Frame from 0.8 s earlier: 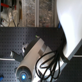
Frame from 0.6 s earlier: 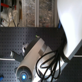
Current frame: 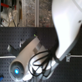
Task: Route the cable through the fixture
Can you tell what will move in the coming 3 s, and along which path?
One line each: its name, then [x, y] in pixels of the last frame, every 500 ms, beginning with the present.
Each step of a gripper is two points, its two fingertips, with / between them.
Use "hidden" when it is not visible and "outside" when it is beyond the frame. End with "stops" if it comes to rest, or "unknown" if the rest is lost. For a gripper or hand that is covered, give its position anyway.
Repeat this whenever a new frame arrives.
white cable: [40, 56] [40, 55] [39, 55] [39, 55] [38, 55] [38, 55] [38, 55]
robot gripper: [27, 56]/[27, 57] [26, 56]/[25, 57] [25, 58]/[24, 59] [24, 59]/[23, 61] [23, 60]/[22, 62] [22, 61]/[22, 62] [21, 61]/[22, 63]

